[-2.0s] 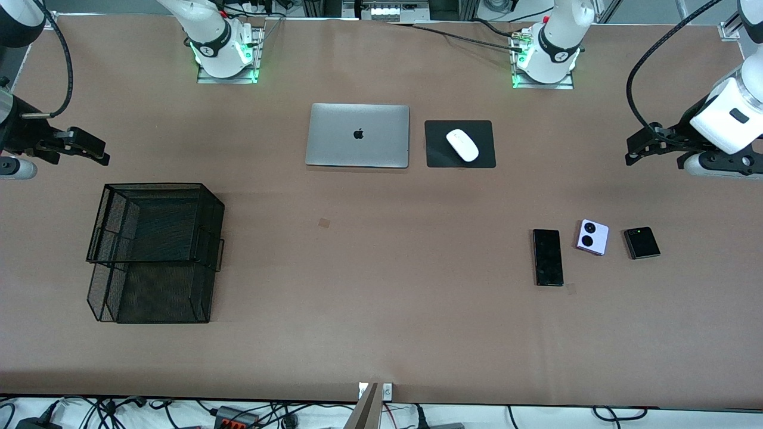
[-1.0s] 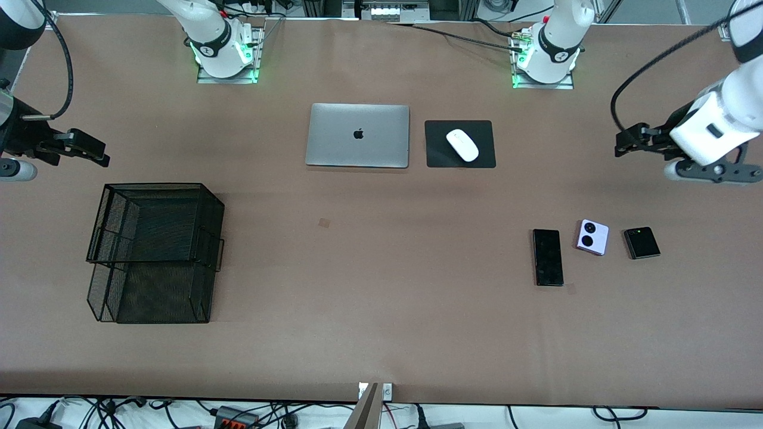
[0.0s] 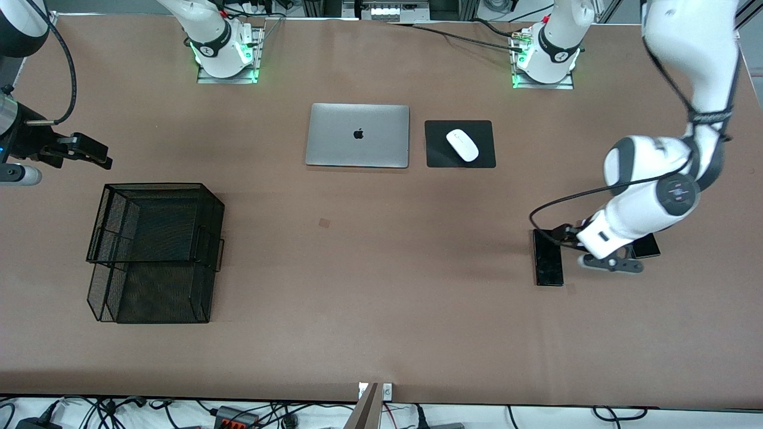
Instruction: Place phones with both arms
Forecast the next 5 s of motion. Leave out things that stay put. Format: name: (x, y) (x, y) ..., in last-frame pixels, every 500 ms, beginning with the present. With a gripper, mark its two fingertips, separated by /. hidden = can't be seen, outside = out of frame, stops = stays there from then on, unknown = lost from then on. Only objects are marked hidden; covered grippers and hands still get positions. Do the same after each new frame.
long black smartphone: (547, 257) (547, 257) (547, 257) (547, 258) (539, 259) (464, 246) (388, 233) (376, 232) stops
robot's left gripper: (557, 242)/(591, 247) (538, 255)/(569, 259) (534, 258)/(565, 262) (533, 259)/(562, 264) (531, 262)/(558, 266) (449, 246)/(477, 251) (372, 234)/(398, 237) (360, 232)/(387, 236) (382, 235)/(415, 239) (473, 245)/(509, 251) (542, 242)/(581, 247)
robot's right gripper: (63, 164)/(108, 165) (65, 166)/(109, 167) (67, 168)/(111, 169) (67, 169)/(111, 170) (68, 169)/(113, 170) (63, 167)/(108, 168) (60, 167)/(106, 168) (69, 170)/(113, 171) (85, 175)/(129, 175) (160, 205)/(202, 197) (262, 232)/(296, 218)

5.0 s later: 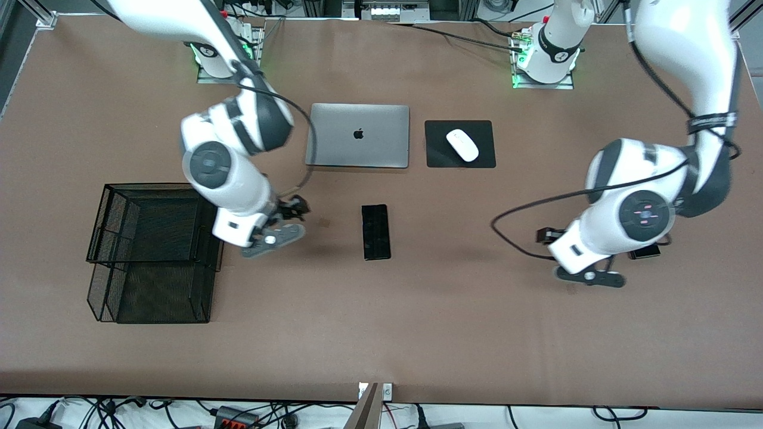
long black smartphone: (376, 232) (376, 232) (376, 232) (377, 232) (378, 231) (351, 232) (301, 234) (251, 236) (182, 218) (148, 206) (127, 212)
lilac folded flip phone: hidden (593, 237) (593, 237) (593, 237) (593, 237) (593, 237) (593, 237) (593, 237) (591, 238) (578, 238) (540, 234)
robot's left gripper: (545, 241)/(584, 246) (583, 240)/(622, 245) (590, 247)/(627, 254) (576, 243)/(609, 251) (577, 240)/(609, 249) (576, 237)/(607, 246) (576, 237)/(607, 246) (574, 236)/(605, 244) (576, 237)/(602, 245) (566, 238)/(593, 246) (528, 234)/(556, 240)
robot's right gripper: (265, 233)/(299, 219) (331, 238)/(363, 227) (358, 232)/(389, 225) (361, 233)/(390, 227) (361, 233)/(390, 226) (364, 232)/(389, 226) (340, 239)/(367, 235) (250, 241)/(282, 242) (162, 224)/(194, 226) (130, 196)/(162, 198) (113, 210)/(143, 211)

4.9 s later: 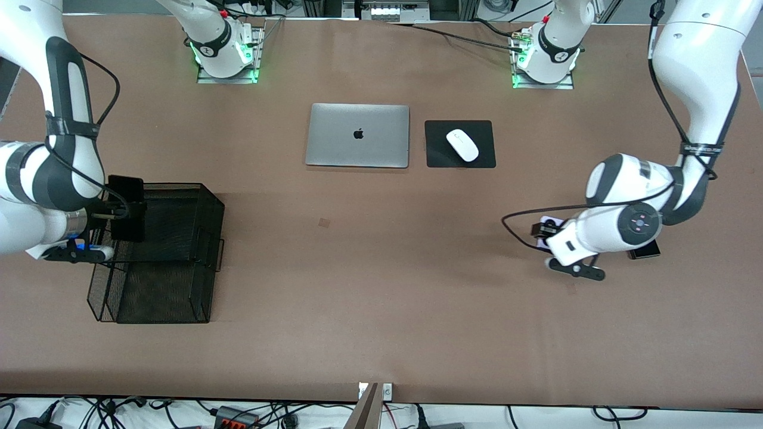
long black smartphone: (126, 209) (128, 221) (130, 229) (132, 229) (132, 229) (132, 229) hidden (132, 229) stops
lilac folded flip phone: (553, 235) (497, 231) (438, 228) (382, 223) (380, 224) (380, 226) (380, 226) (380, 226) (380, 226) (380, 226) hidden
robot's left gripper: (538, 235)/(566, 242) (486, 230)/(515, 234) (421, 235)/(448, 237) (368, 224)/(394, 224) (363, 224)/(389, 226) (364, 229)/(394, 231) (428, 240)/(462, 240) (521, 252)/(559, 252) (610, 257)/(647, 252) (624, 259)/(658, 255) (631, 254)/(663, 250)
robot's right gripper: (113, 203)/(143, 204) (111, 222)/(141, 222) (106, 229)/(142, 228) (107, 233)/(148, 228) (139, 243)/(178, 235) (159, 242)/(196, 233) (211, 256)/(246, 243) (293, 259)/(325, 242) (351, 245)/(380, 232) (362, 238)/(392, 226) (368, 237)/(397, 226)

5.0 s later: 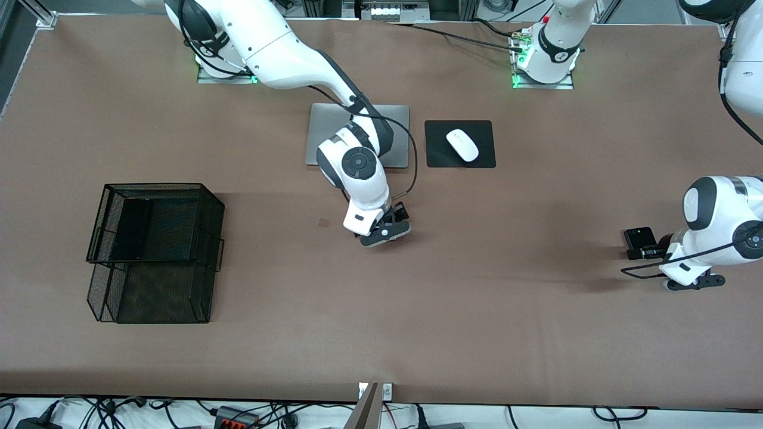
lilac folded flip phone: hidden hidden hidden hidden (222, 232) (183, 218) (167, 215) hidden hidden hidden hidden
black folded flip phone: (641, 242) (641, 242) (640, 243) (636, 246) (603, 239) (510, 229) (428, 232) (400, 234) (391, 233) (382, 232) (379, 231)
robot's left gripper: (631, 255)/(664, 251) (630, 250)/(662, 245) (627, 248)/(653, 244) (625, 250)/(651, 249) (595, 242)/(622, 244) (499, 227)/(527, 232) (408, 237)/(434, 240) (369, 235)/(393, 237) (363, 232)/(391, 234) (412, 233)/(445, 232) (500, 224)/(540, 224)
robot's right gripper: (368, 236)/(397, 226) (365, 238)/(394, 228) (367, 239)/(392, 230) (322, 250)/(352, 245) (220, 245)/(253, 248) (164, 218)/(197, 221) (146, 217)/(177, 220) (156, 225)/(188, 228) (136, 233)/(174, 236) (178, 236)/(217, 236) (244, 242)/(281, 238)

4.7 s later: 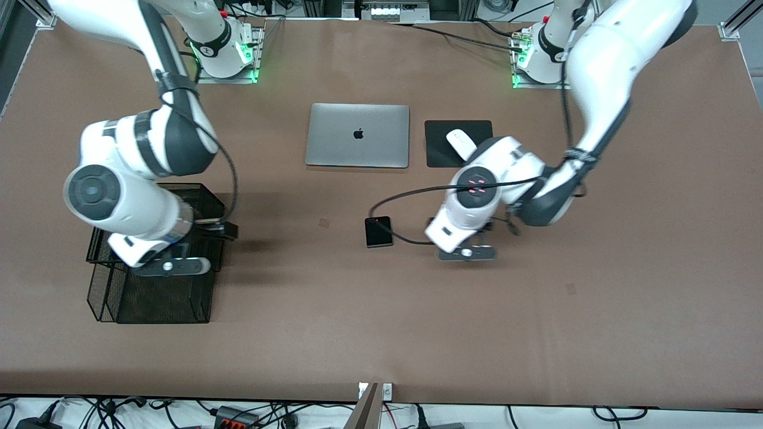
black folded flip phone: (379, 231) (379, 231) (379, 231) (379, 231) (379, 231) (379, 231) (376, 233) (345, 247) (260, 278) (181, 289) (142, 287)
robot's left gripper: (441, 231)/(476, 230) (527, 217)/(569, 219) (578, 186)/(623, 191) (628, 172)/(676, 176) (632, 163)/(680, 166) stops
robot's right gripper: (192, 238)/(231, 237) (271, 248)/(307, 242) (340, 247)/(371, 236) (362, 239)/(392, 230) (363, 239)/(393, 231) (363, 238)/(393, 232) (363, 239)/(388, 234) (322, 253)/(351, 253) (240, 277)/(271, 281) (155, 291)/(189, 293) (127, 291)/(159, 291)

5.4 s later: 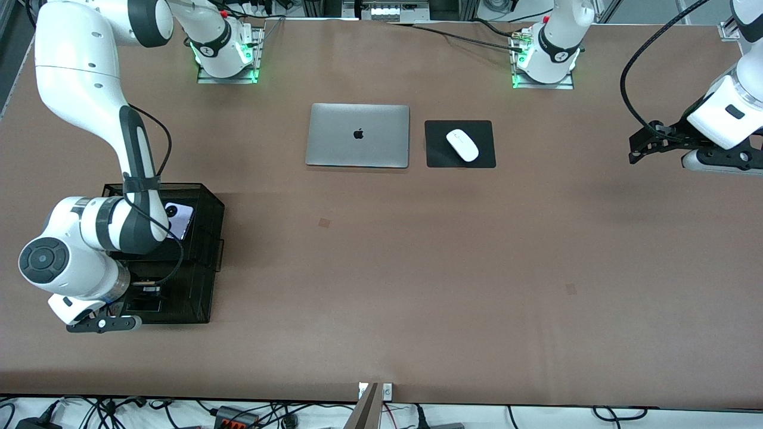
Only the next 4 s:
robot's right gripper: (131, 298)/(163, 297) (145, 289)/(174, 288) (107, 302)/(147, 300) (104, 252)/(148, 249) (96, 222)/(141, 221) (68, 220)/(113, 221) (51, 196)/(97, 198) (68, 174)/(113, 175) (68, 166)/(113, 165)

